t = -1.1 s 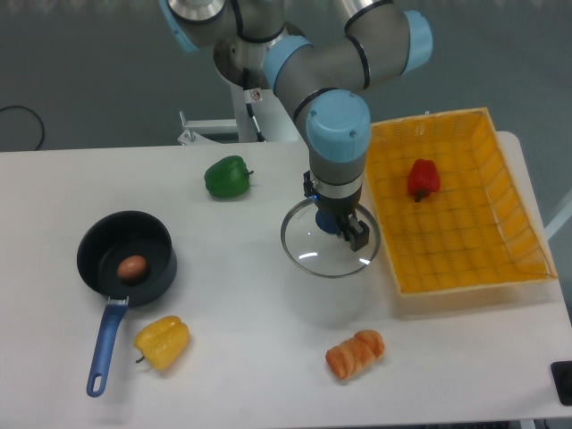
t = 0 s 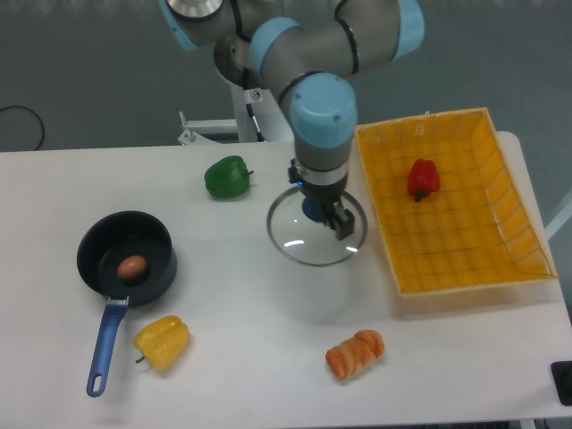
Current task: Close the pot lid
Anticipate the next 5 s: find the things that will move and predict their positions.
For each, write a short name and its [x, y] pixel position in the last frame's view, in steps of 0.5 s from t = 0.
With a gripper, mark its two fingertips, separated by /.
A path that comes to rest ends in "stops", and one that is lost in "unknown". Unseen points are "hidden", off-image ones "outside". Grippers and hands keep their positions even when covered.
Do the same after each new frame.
glass pot lid with blue knob: [316, 226] [269, 224] [213, 229] [175, 233] [137, 238] [118, 239] [119, 243] [121, 247] [122, 249] [122, 254] [122, 256]
gripper: [333, 226]/[316, 204] [279, 222]/[265, 199] [223, 231]/[210, 207] [180, 239]/[167, 214] [146, 241]/[133, 218] [126, 243]/[113, 220] [129, 245]/[116, 223] [131, 249]/[118, 227] [132, 251]/[119, 229] [131, 258]/[117, 237] [130, 258]/[116, 236]

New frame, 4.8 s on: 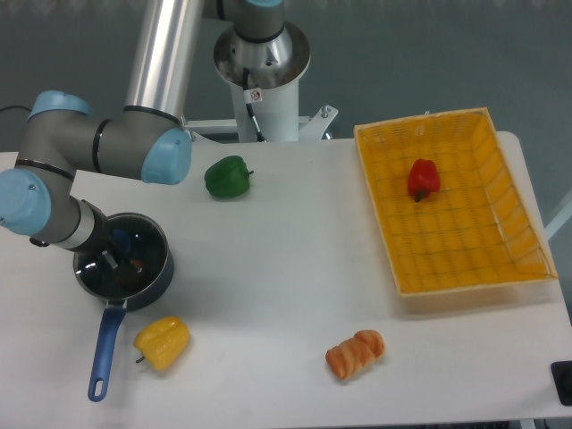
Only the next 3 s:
gripper: [130, 259]/[116, 237] [129, 260]/[110, 229] [128, 261]/[107, 225] [146, 246]/[123, 210] [248, 250]/[216, 216] [375, 261]/[336, 227] [411, 250]/[376, 213]

